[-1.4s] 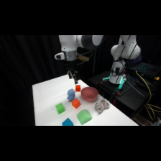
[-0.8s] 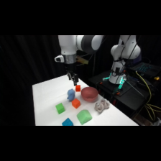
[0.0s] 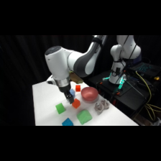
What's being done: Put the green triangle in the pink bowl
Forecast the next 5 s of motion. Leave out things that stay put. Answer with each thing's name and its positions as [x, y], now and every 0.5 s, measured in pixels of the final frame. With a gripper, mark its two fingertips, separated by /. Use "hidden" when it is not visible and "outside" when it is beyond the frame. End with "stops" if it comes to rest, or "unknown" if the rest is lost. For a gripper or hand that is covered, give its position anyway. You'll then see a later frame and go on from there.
green foam triangle: [84, 117] [84, 117] [84, 117] [84, 117] [87, 119] [90, 116] [94, 113] [96, 101] [94, 90] [92, 88] [91, 88]
gripper: [66, 95]/[71, 103] [69, 104]/[74, 114] [74, 106]/[79, 118] [78, 109]/[84, 120] [83, 116]/[89, 126] [87, 122]/[87, 122] [91, 114]/[92, 116] [94, 103]/[94, 103] [91, 91]/[92, 94] [89, 91]/[89, 91] [88, 88]/[89, 94]

